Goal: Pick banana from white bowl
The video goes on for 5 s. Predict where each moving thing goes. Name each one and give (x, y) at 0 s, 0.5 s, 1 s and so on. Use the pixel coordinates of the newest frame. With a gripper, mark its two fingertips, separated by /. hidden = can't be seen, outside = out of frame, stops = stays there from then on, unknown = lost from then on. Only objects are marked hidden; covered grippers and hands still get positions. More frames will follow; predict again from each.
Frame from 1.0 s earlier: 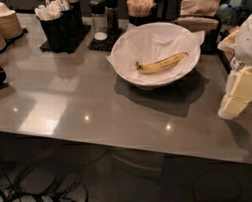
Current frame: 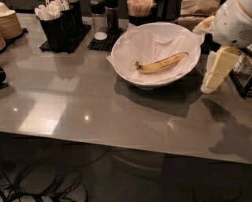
robot gripper with cream fingers: (206, 91)/(194, 32) (191, 76)/(175, 23) (188, 73)/(174, 21) (179, 69)/(167, 23) (170, 66)/(159, 26) (163, 63)/(154, 30) (159, 60)/(153, 39) (156, 67)/(150, 44) (154, 73)/(147, 49) (154, 75)/(145, 53) (155, 76)/(146, 55)

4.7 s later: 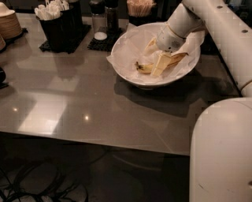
spotted yellow banana: (162, 65) (162, 65) (162, 65) (162, 65) (162, 65) (162, 66) (166, 56) (169, 42) (166, 38) (164, 43) (171, 51)
robot gripper with cream fingers: (154, 76)/(145, 54) (155, 77)/(146, 56) (157, 77)/(148, 57) (157, 77)/(149, 60) (154, 75)/(148, 63) (152, 75)/(149, 65) (154, 64)/(150, 55) (157, 47)/(153, 37) (156, 40)/(154, 29) (156, 42)/(156, 30) (165, 52)/(166, 38)

